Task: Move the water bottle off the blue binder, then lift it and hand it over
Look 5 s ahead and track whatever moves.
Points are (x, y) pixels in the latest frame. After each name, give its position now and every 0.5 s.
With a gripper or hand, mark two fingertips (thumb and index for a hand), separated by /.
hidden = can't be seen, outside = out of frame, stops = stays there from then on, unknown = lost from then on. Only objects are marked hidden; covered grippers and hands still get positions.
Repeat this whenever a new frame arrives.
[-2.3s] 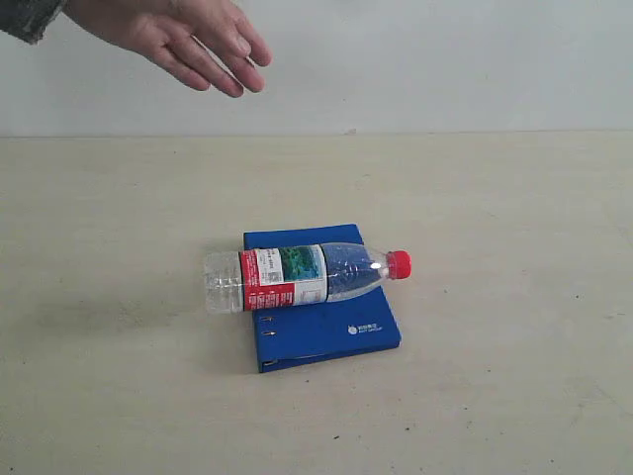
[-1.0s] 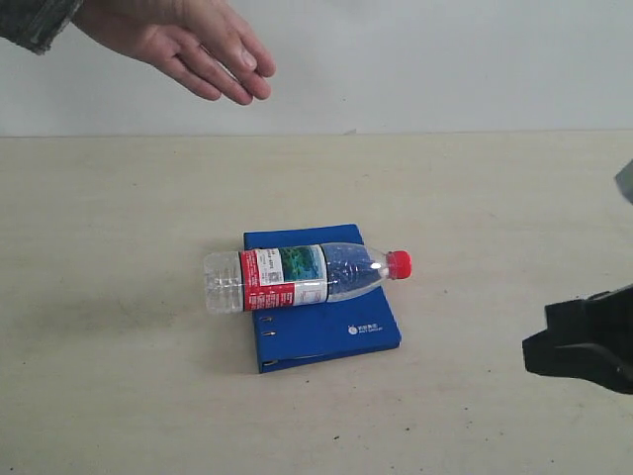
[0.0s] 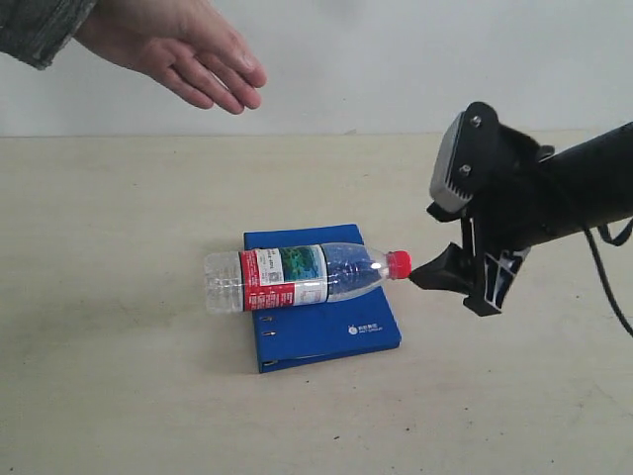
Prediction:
clear water bottle with red cap: (303, 275) (303, 263) (303, 252) (308, 238) (329, 213) (346, 196) (357, 190) (376, 169) (396, 166) (437, 171) (504, 174)
human hand: (252, 66)/(262, 82) (253, 61)/(260, 83) (254, 55)/(257, 84) (254, 50)/(254, 83) (247, 45)/(249, 80) (243, 40)/(246, 76) (244, 34)/(248, 70) (249, 27)/(253, 61) (254, 5)/(262, 27) (276, 0)/(285, 19) (299, 4)/(303, 34)
robot's right gripper: (414, 278)/(428, 219) (404, 281)/(412, 227) (387, 294)/(392, 242) (380, 276)/(387, 243) (400, 289)/(409, 255) (385, 274)/(412, 235) (394, 249)/(411, 232) (399, 203)/(421, 189) (411, 145)/(435, 134) (438, 116)/(465, 103) (524, 99)/(554, 90)

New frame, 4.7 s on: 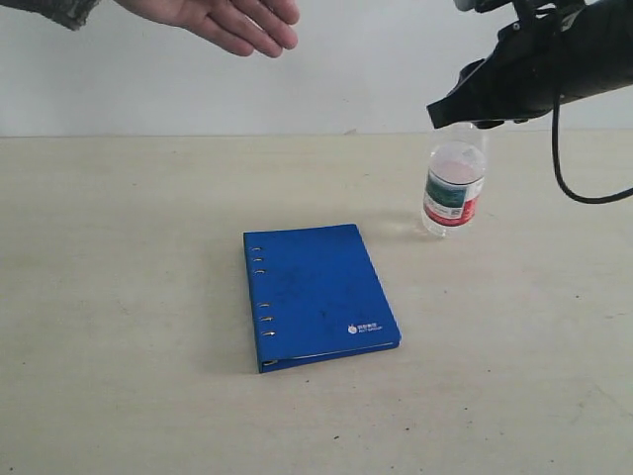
clear water bottle with red cap: (456, 172) (536, 175) (537, 176) (546, 170) stops
human hand: (287, 0)/(296, 19) (307, 7)/(309, 44) (303, 12)/(305, 48) (304, 17)/(307, 52) (277, 7)/(283, 37) (259, 0)/(266, 25) (255, 0)/(262, 20) (251, 0)/(257, 14) stops
robot's left gripper: outside outside outside outside outside outside outside outside outside (10, 331)/(13, 329) (94, 317)/(97, 316)
robot's right gripper: (455, 104)/(483, 92) (534, 101)/(565, 92) (533, 106)/(569, 94) (566, 6)/outside (397, 135)/(435, 111) (402, 155)/(438, 128) (391, 224)/(426, 205) (400, 257)/(436, 239) (406, 265)/(442, 248) (414, 276)/(450, 258) (405, 238)/(437, 215)

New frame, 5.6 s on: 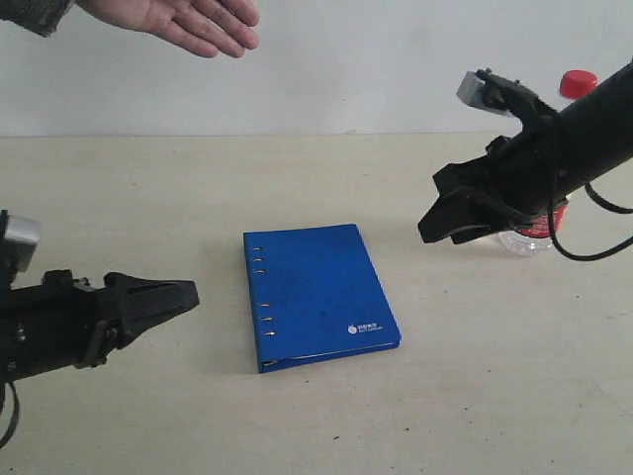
blue binder: (318, 297) (318, 297) (311, 296) (284, 294) (278, 295) (273, 295) (268, 296) (276, 297) (314, 316) (332, 346) (328, 340)
human hand: (250, 0)/(257, 21) (251, 0)/(256, 16) (264, 0)/(271, 6) (261, 0)/(269, 10) (248, 0)/(254, 21) (243, 0)/(248, 23) (238, 0)/(242, 25) (236, 0)/(240, 27) (239, 0)/(242, 26) (235, 0)/(238, 25) (231, 0)/(234, 24)
robot's left gripper: (176, 304)/(198, 293) (214, 291)/(239, 281) (224, 275)/(248, 267) (237, 282)/(259, 273) (247, 272)/(265, 263) (251, 271)/(268, 262) (252, 270)/(268, 262) (251, 272)/(268, 264) (208, 277)/(228, 263) (218, 293)/(244, 278) (225, 300)/(249, 286)
robot's right gripper: (420, 235)/(448, 237) (394, 295)/(423, 296) (351, 296)/(374, 302) (324, 263)/(339, 275) (305, 278)/(324, 287) (296, 280)/(315, 288) (282, 276)/(305, 283) (305, 277)/(306, 277) (376, 297)/(377, 298) (362, 324)/(371, 329) (315, 349)/(327, 350)

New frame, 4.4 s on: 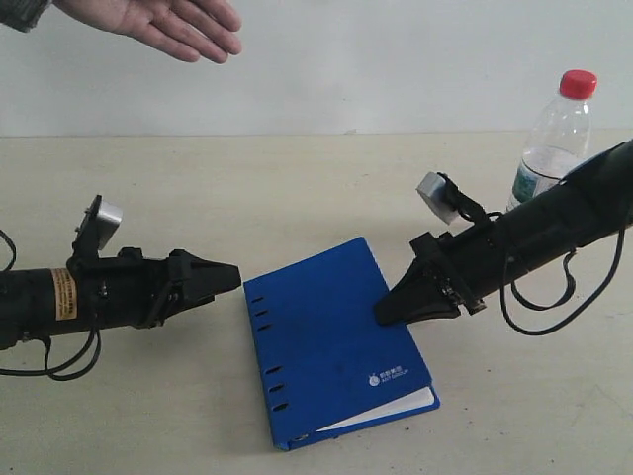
blue binder: (333, 345) (328, 346) (327, 316) (325, 286) (332, 282) (325, 278) (300, 285) (270, 296) (242, 255) (215, 181) (205, 137)
human hand: (235, 0)/(238, 26) (231, 0)/(234, 24) (230, 0)/(233, 24) (228, 0)/(231, 24) (227, 0)/(230, 18) (228, 0)/(231, 18) (230, 0)/(232, 21) (233, 0)/(233, 24) (238, 0)/(234, 33) (244, 0)/(235, 45) (243, 41)/(226, 51)
robot's left gripper: (217, 291)/(242, 276) (224, 300)/(249, 286) (228, 307)/(251, 291) (275, 297)/(291, 277) (316, 273)/(333, 257) (321, 269)/(335, 257) (280, 245)/(287, 240) (254, 282)/(263, 284) (251, 242)/(270, 248) (197, 172)/(221, 172) (187, 128)/(213, 127)
robot's right gripper: (374, 321)/(376, 322) (314, 352)/(327, 354) (324, 313)/(333, 315) (326, 288)/(327, 288) (323, 298)/(323, 298) (333, 314)/(345, 315) (363, 328)/(384, 322) (454, 256)/(455, 256) outside outside outside

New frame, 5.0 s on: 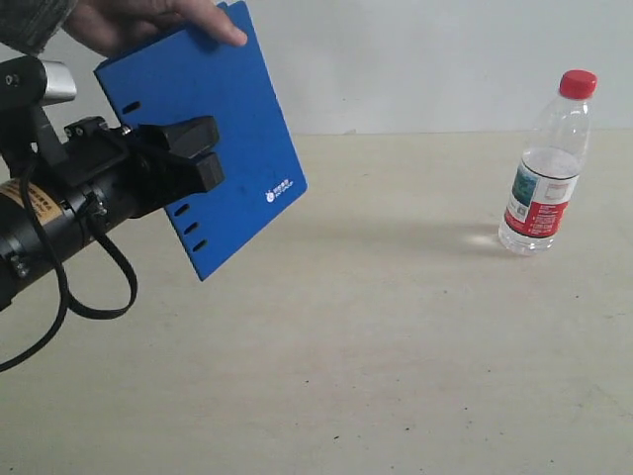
blue binder: (205, 137) (193, 113) (216, 75) (230, 50) (236, 33) (243, 15) (246, 4) stops
human hand: (243, 41)/(226, 51) (228, 39)/(211, 39) outside outside outside outside outside outside outside outside outside
robot's left gripper: (187, 128)/(213, 127) (178, 100)/(200, 100) (171, 91)/(228, 96) (171, 91)/(229, 96) (107, 4)/(172, 10) outside outside outside outside outside outside

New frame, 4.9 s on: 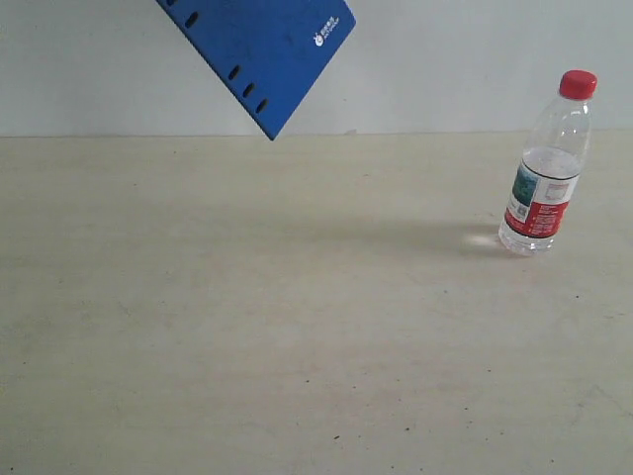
blue binder: (249, 5) (246, 0) (246, 0) (246, 2) (245, 34) (248, 55) (242, 61) (238, 59) (239, 56) (240, 52) (231, 52)

